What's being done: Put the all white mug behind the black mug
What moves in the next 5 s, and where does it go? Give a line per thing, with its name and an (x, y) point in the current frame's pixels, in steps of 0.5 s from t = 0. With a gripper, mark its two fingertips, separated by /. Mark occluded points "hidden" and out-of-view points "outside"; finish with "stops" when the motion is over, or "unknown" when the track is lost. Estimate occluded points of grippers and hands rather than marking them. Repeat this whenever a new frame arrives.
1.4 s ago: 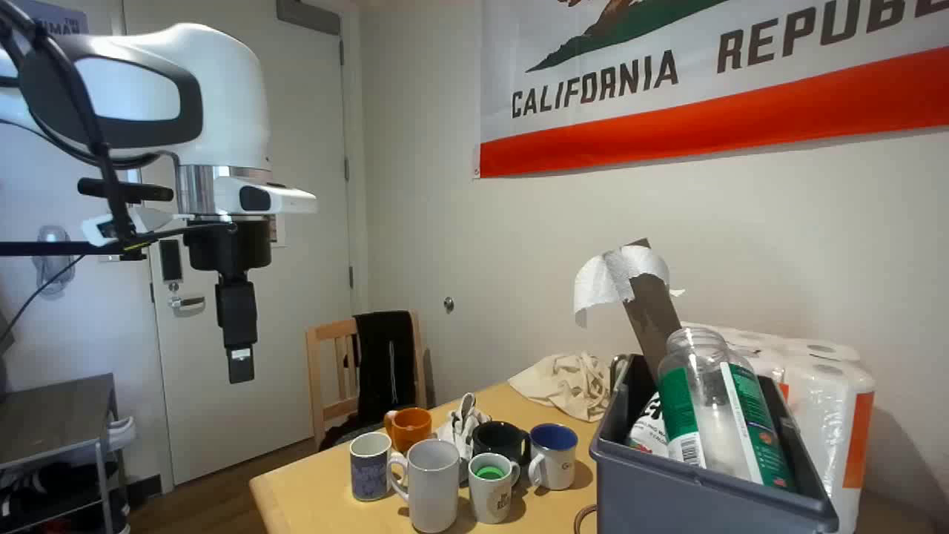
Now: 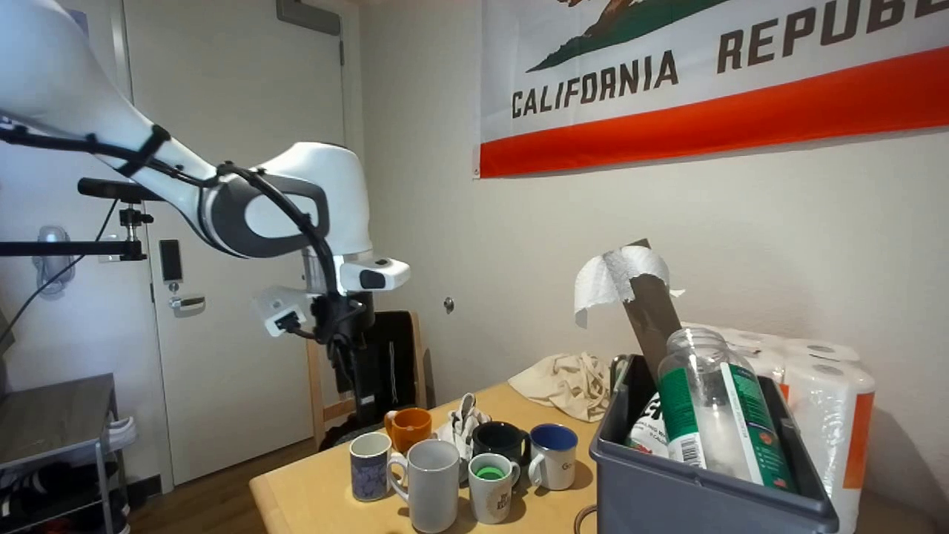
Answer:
all-white mug: (429, 485) (429, 485) (429, 485) (429, 485) (429, 485) (414, 488) (415, 478) (427, 434) (446, 399) (468, 387) (490, 375)
gripper: (368, 415)/(347, 389) (428, 442)/(404, 420) (442, 468)/(418, 444) (441, 488)/(419, 462) (432, 494)/(421, 478) (429, 489)/(427, 485) (427, 479)/(425, 475) (437, 418)/(435, 415) (450, 386)/(449, 383) (471, 365)/(470, 362) (493, 358)/(492, 356)

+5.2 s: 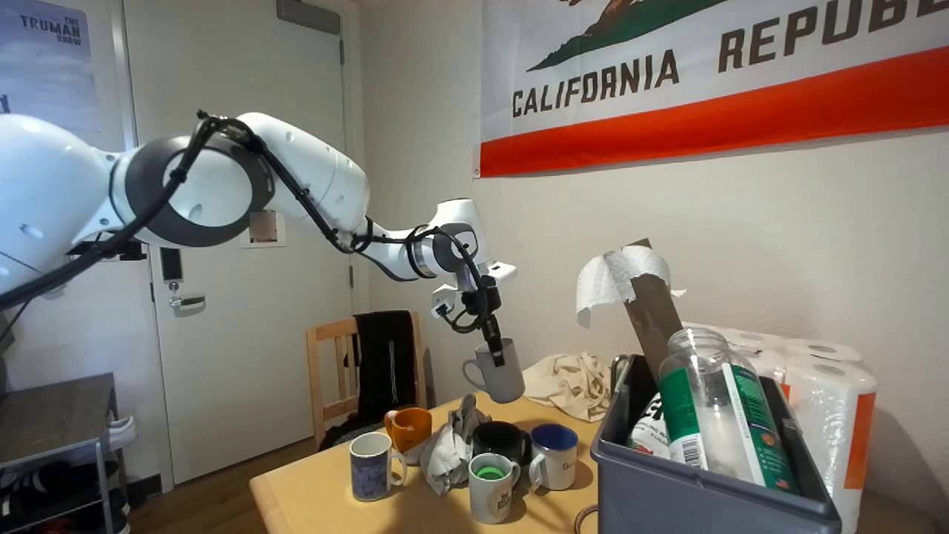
all-white mug: (498, 371) (509, 391) (513, 402) (515, 410) stops
gripper: (501, 363)/(500, 361) (511, 384)/(511, 381) (516, 397)/(516, 395) (517, 410)/(517, 408) (517, 409)/(517, 400) (509, 389)/(511, 372) (485, 336)/(484, 326) (471, 297)/(469, 291) (452, 293)/(452, 290) (425, 315)/(430, 313) (393, 347)/(404, 342)

